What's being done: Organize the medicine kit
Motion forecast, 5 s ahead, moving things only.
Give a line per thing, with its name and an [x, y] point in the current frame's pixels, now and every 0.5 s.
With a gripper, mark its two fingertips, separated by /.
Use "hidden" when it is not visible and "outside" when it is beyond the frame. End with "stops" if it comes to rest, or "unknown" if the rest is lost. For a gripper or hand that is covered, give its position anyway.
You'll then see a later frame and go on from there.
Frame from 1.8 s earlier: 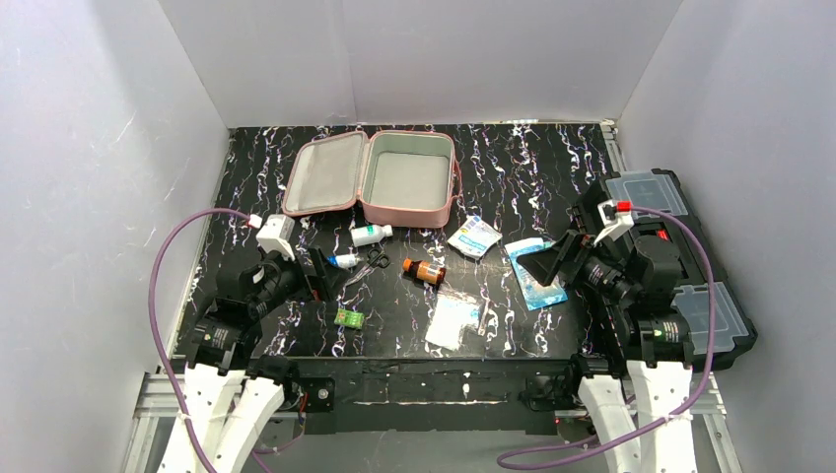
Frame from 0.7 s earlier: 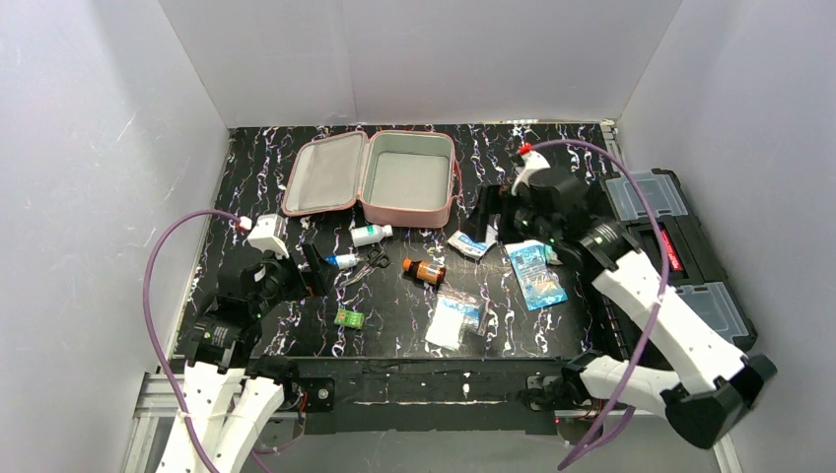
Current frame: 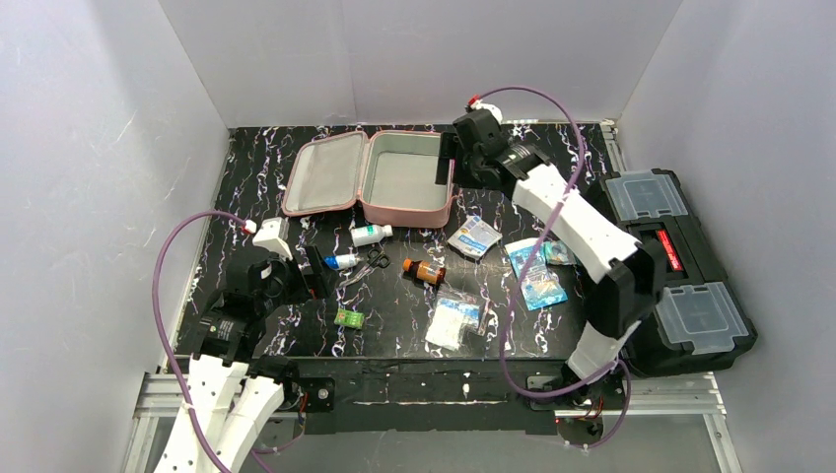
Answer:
pink medicine case: [374, 178] [374, 178] [374, 178] [373, 180] [371, 189] [369, 204] stops
white bottle with green label: [371, 234] [371, 234] [371, 234] [371, 235] [370, 242] [368, 257] stops
black-handled scissors: [367, 268] [367, 268] [367, 268] [367, 269] [364, 274] [357, 287] [354, 292] stops
robot's right gripper: [441, 175]/[477, 180] [448, 172]/[475, 178] [441, 178]/[461, 183] [443, 189]/[452, 191] [448, 194]/[449, 194] [449, 207]/[449, 207] [434, 203]/[455, 198] [427, 253]/[452, 236] [421, 280]/[437, 255] [421, 280]/[434, 256] [418, 286]/[430, 264]

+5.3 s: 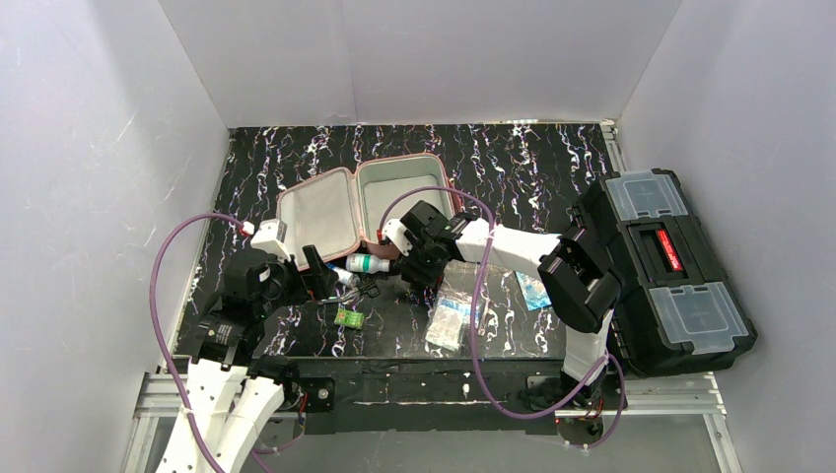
brown bottle with orange cap: [425, 270] [422, 270] [420, 255] [420, 226] [424, 202] [429, 205] [433, 212] [436, 218] [436, 218] hidden [436, 217]
robot's left gripper: [300, 276]/[336, 274] [300, 276]/[336, 274] [300, 276]/[336, 274] [300, 276]/[335, 274] [300, 276]/[335, 274] [300, 276]/[335, 274] [299, 275]/[335, 274] [299, 275]/[335, 274] [299, 275]/[335, 274] [298, 275]/[335, 274] [281, 277]/[318, 269]
robot's right gripper: [421, 284]/[429, 267] [424, 286]/[430, 274] [422, 271]/[430, 259] [405, 217]/[415, 206] [413, 193]/[425, 186] [421, 204]/[434, 200] [426, 211]/[441, 206] [425, 211]/[449, 205] [423, 214]/[450, 206] [396, 273]/[417, 252] [367, 282]/[384, 257]

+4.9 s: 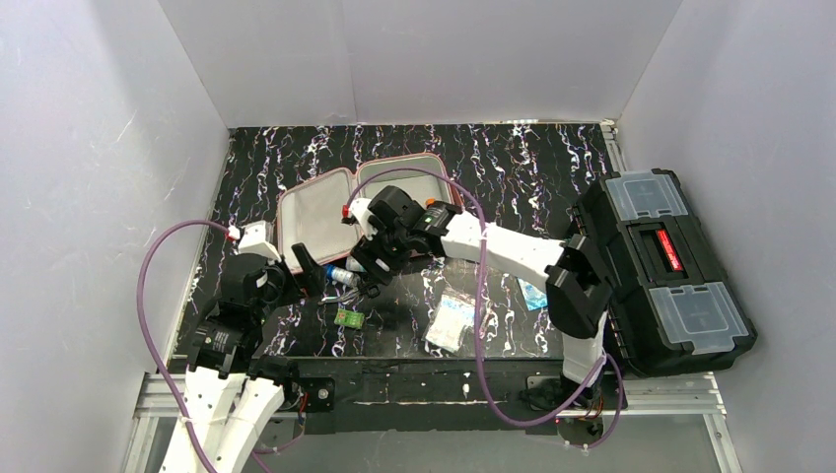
white bottle with green label: [367, 263] [367, 263] [368, 264] [369, 264] [369, 263] [376, 263] [385, 263] [391, 232] [397, 194] [404, 190] [410, 205]
black-handled scissors: [353, 293] [350, 296] [349, 297] [349, 297] [348, 298] [344, 302] [340, 306] stops
robot's left gripper: [286, 275]/[323, 269] [266, 282]/[304, 268] stops
robot's right gripper: [371, 281]/[387, 257] [354, 278]/[368, 251] [349, 276]/[362, 249] [350, 275]/[361, 250] [355, 276]/[367, 251] [365, 264]/[368, 258] [375, 269]/[382, 257] [381, 249]/[391, 237] [385, 189]/[398, 181] [393, 183]/[406, 180] [405, 202]/[419, 199]

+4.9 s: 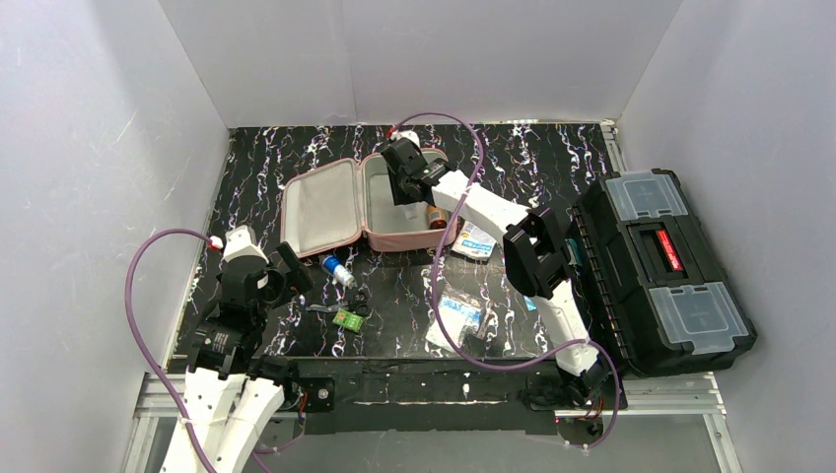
robot's left gripper: [268, 282]/[306, 269] [268, 282]/[306, 269] [269, 282]/[307, 269] [272, 283]/[310, 270] [283, 284]/[320, 274] [296, 280]/[332, 275] [291, 278]/[328, 273] [271, 283]/[309, 271] stops
robot's right gripper: [400, 195]/[414, 193] [411, 212]/[424, 210] [412, 209]/[437, 205] [414, 215]/[441, 208] [436, 261]/[464, 251] [429, 255]/[458, 251] [377, 235]/[404, 228] [337, 265]/[360, 252] [329, 273]/[348, 261] [334, 275]/[340, 271] [343, 278]/[347, 275]

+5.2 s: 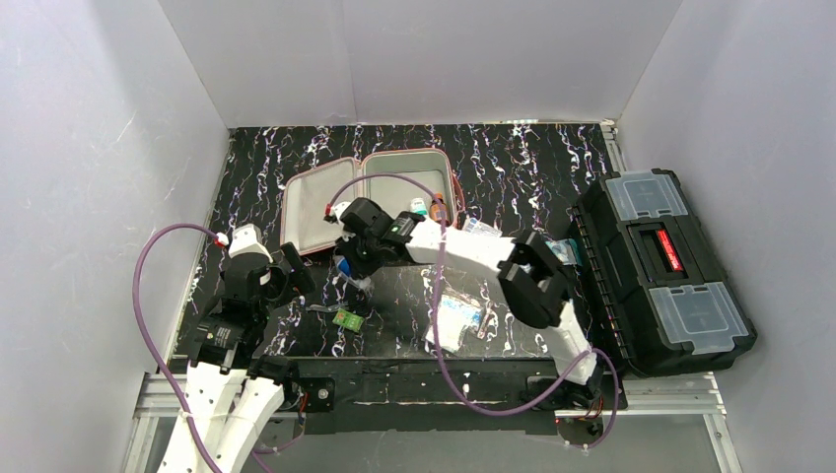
small blue and white bottle: [354, 274] [372, 238] [392, 187] [397, 199] [405, 216] stops
robot's left gripper: [269, 283]/[308, 271] [269, 283]/[308, 271] [270, 283]/[308, 271] [272, 283]/[310, 271] [272, 283]/[310, 272] [273, 283]/[311, 272] [273, 284]/[312, 272] [284, 283]/[322, 275] [313, 281]/[346, 280] [318, 283]/[351, 283] [321, 282]/[353, 282]
robot's right gripper: [352, 275]/[356, 272] [370, 237]/[375, 233] [390, 186]/[396, 185] [391, 201]/[397, 201] [403, 215]/[408, 214] [401, 208]/[421, 206] [417, 212]/[454, 209] [453, 250]/[490, 252] [466, 309]/[497, 315] [455, 326]/[481, 336] [444, 328]/[464, 337]

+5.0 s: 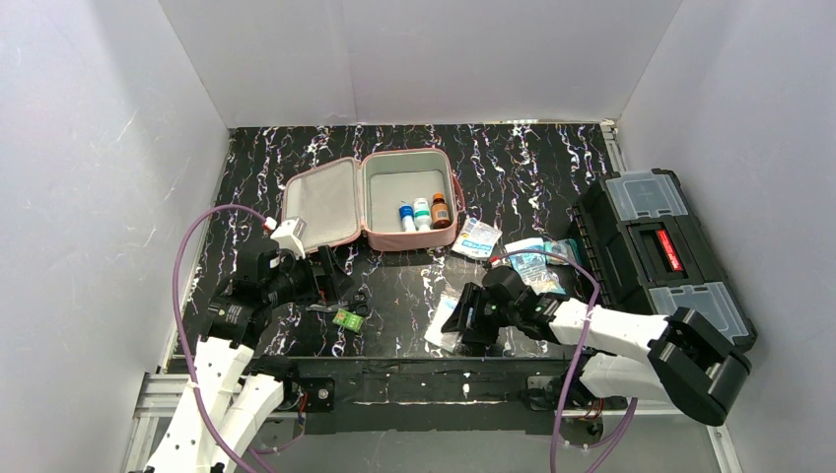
clear bag of white gauze: [447, 321] [440, 319] [442, 314] [447, 296] [438, 260] [419, 218] [412, 198] [414, 184] stops
robot's right gripper: [443, 328]/[462, 336] [444, 329]/[445, 329] [453, 324]/[453, 324] [453, 305]/[453, 305] [434, 255]/[434, 255] [417, 203]/[417, 203] [410, 182]/[410, 182] [413, 173]/[413, 173] [415, 167]/[415, 167] [415, 177]/[418, 181] [421, 165]/[434, 176]

